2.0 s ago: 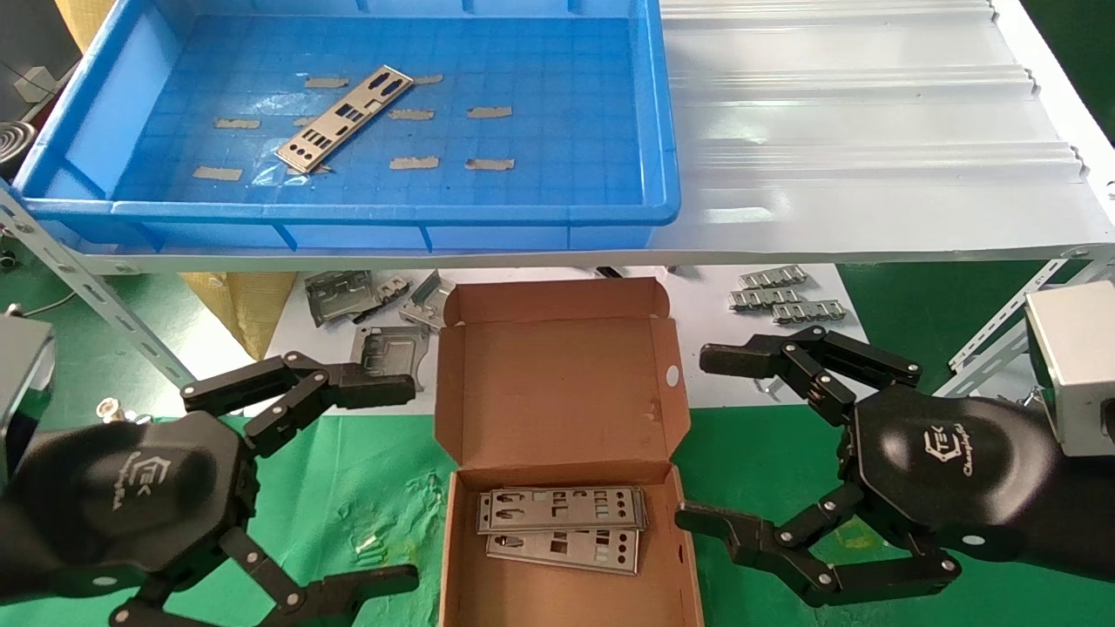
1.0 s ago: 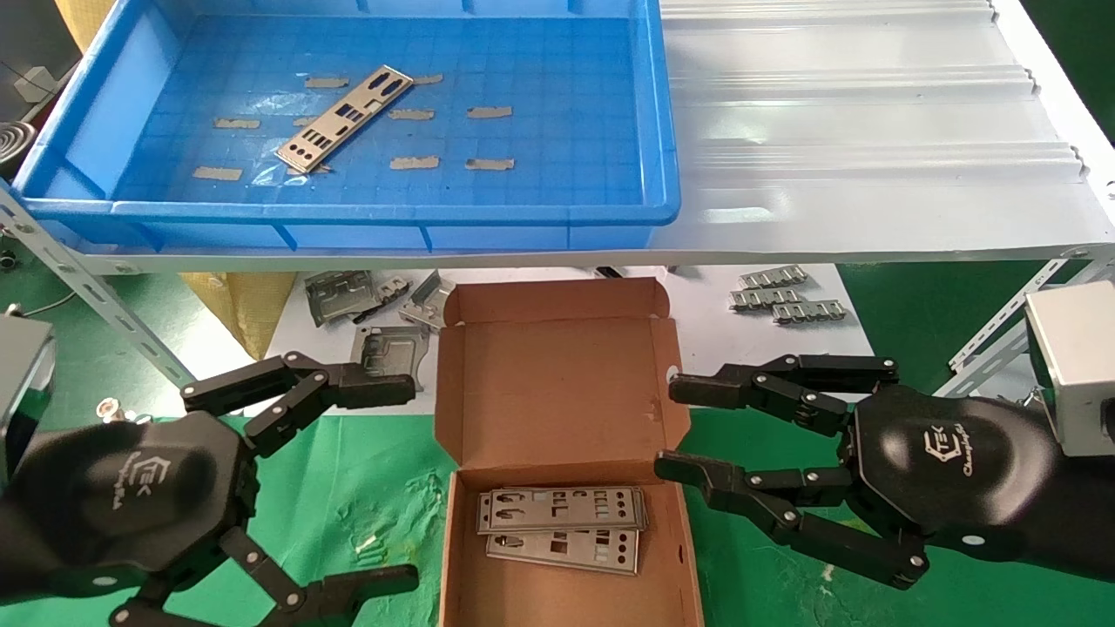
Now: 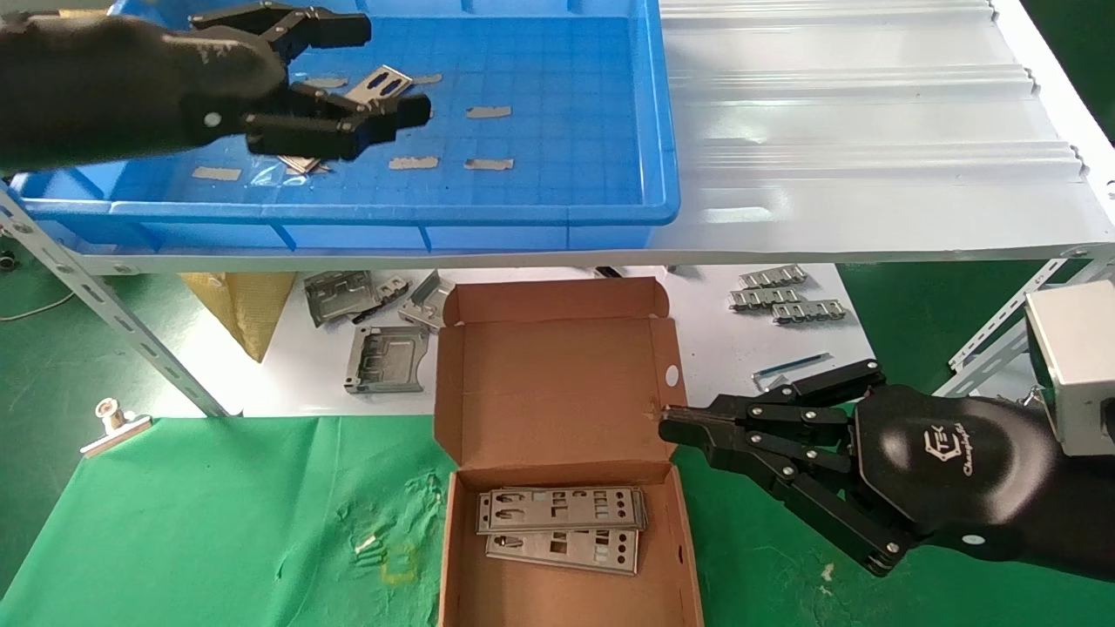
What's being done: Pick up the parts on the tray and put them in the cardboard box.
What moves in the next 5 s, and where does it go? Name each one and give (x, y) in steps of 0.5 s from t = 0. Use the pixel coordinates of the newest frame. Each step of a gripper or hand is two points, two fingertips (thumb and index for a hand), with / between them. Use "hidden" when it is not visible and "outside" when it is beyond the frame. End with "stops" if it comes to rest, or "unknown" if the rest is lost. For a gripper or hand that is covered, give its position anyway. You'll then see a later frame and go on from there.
perforated metal plate: (345, 118) (345, 118) (346, 119) (349, 120) (352, 121) (354, 108) (375, 44) (477, 132) (526, 367) (548, 476) (552, 509)
robot's left gripper: (421, 133)/(376, 59) (414, 90)/(359, 45) (415, 110)/(360, 72) (413, 120)/(362, 87) (401, 121)/(365, 97) (396, 84)/(374, 70) (425, 29)/(405, 12) (513, 123)/(503, 88) (548, 386)/(549, 349) (569, 493)/(569, 461) (574, 523)/(575, 493)
robot's right gripper: (660, 426)/(661, 418) (660, 425)/(661, 418) (660, 425)/(661, 418) (660, 431)/(662, 412) (662, 458)/(670, 390) (675, 494)/(687, 365) (685, 511)/(698, 356) stops

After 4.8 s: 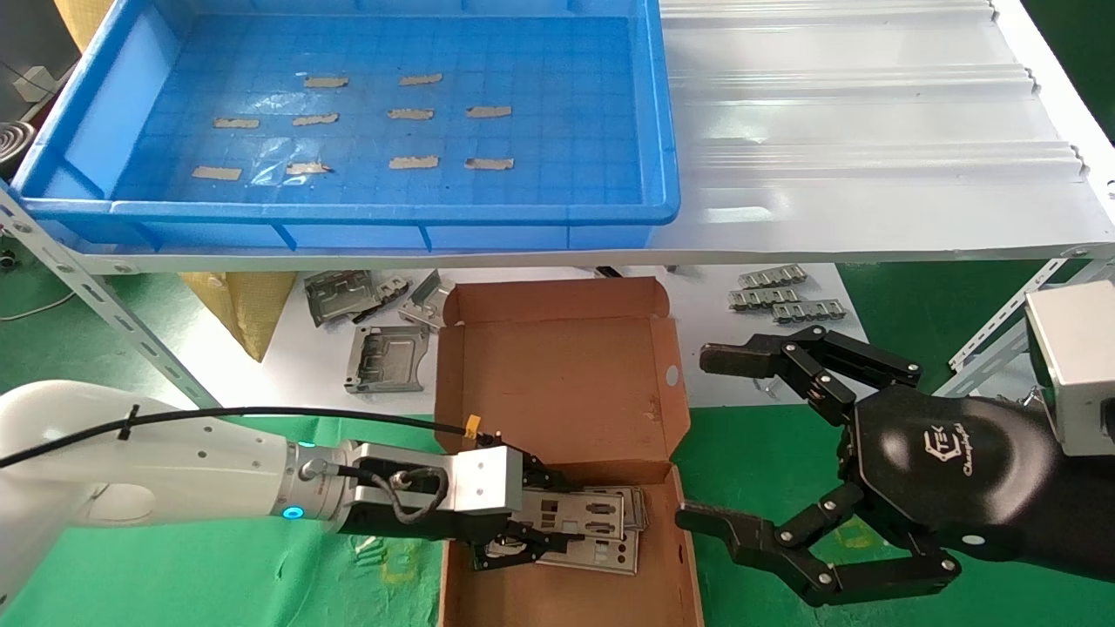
perforated metal plate: (549, 512) (557, 505) (557, 505) (557, 505) (557, 505) (557, 505) (557, 505) (557, 505) (504, 534) (338, 585) (126, 605)
brown cardboard box: (566, 458) (566, 458) (566, 458) (566, 458) (566, 458) (566, 458) (566, 458) (565, 457) (507, 472) (345, 499) (156, 503)
human hand: outside outside outside (49, 329)/(64, 338) (42, 349)/(51, 373) (111, 370)/(118, 408) (301, 370)/(316, 409) (437, 393)/(444, 423) (413, 452)/(399, 467) (326, 493)/(314, 505) outside
robot's left gripper: (573, 520)/(573, 490) (582, 522)/(581, 488) (607, 520)/(600, 457) (604, 528)/(593, 433) (590, 523)/(578, 425) (546, 501)/(533, 400) (494, 496)/(482, 385) (441, 518)/(433, 388) (401, 564)/(401, 410) stops

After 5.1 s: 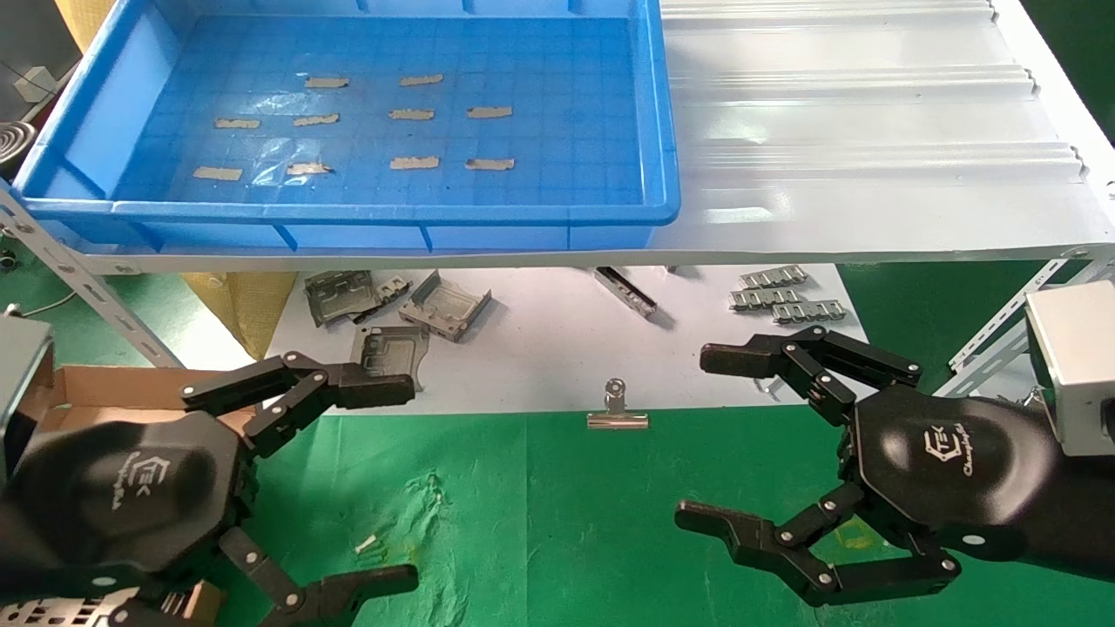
perforated metal plate: (84, 610) (76, 608) (70, 608) (66, 608) stops

